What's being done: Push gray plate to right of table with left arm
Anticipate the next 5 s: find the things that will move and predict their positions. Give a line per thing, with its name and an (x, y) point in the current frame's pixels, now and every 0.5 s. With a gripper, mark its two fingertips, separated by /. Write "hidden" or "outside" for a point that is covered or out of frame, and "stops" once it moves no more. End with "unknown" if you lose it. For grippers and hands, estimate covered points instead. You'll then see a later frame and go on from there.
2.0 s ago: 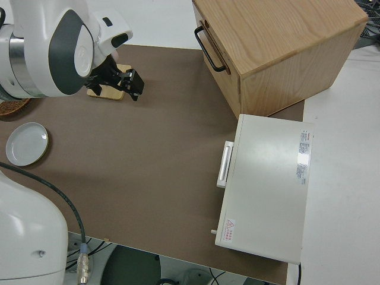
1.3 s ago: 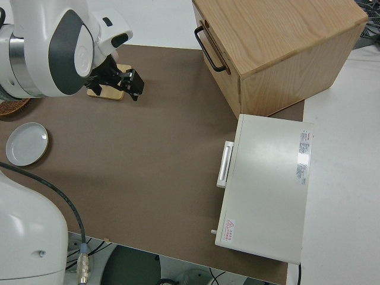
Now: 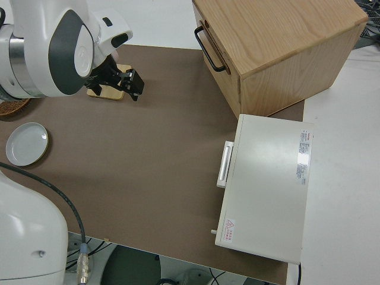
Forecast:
left gripper: outside outside outside outside outside outside (4, 138)/(0, 140) (7, 142)/(1, 144) (10, 146)/(4, 147) (11, 148)/(8, 149) (14, 150)/(13, 150)

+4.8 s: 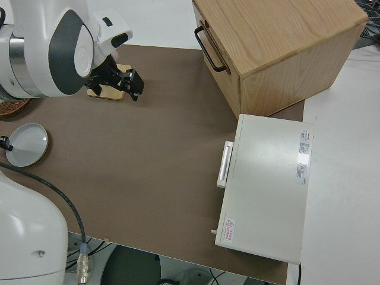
gray plate: (27, 145) (34, 147) (41, 149) (48, 151) (61, 154) (74, 157) (85, 159) (94, 160) (103, 162) (113, 166) (119, 166)
left gripper: (12, 150)/(10, 150) (18, 151)/(16, 151) (24, 152)/(23, 152) (31, 153)/(29, 153) (43, 157)/(41, 156) (55, 160)/(53, 160) (66, 163)/(64, 162) (75, 165)/(73, 164) (84, 167)/(82, 166) (92, 171)/(91, 170) (99, 171)/(97, 170)

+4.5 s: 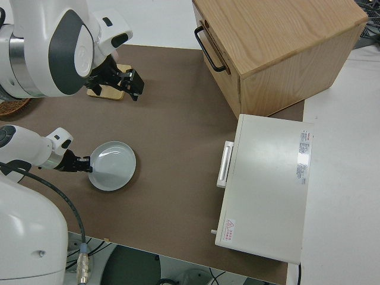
gray plate: (112, 166) (118, 166) (121, 166) stops
left gripper: (92, 171)/(90, 170) (99, 171)/(97, 170) (102, 171)/(96, 171) (104, 170)/(90, 171) (105, 168)/(85, 172) (83, 154)/(60, 157) (52, 136)/(30, 137) (28, 125)/(15, 126) (5, 113)/(0, 115) outside outside

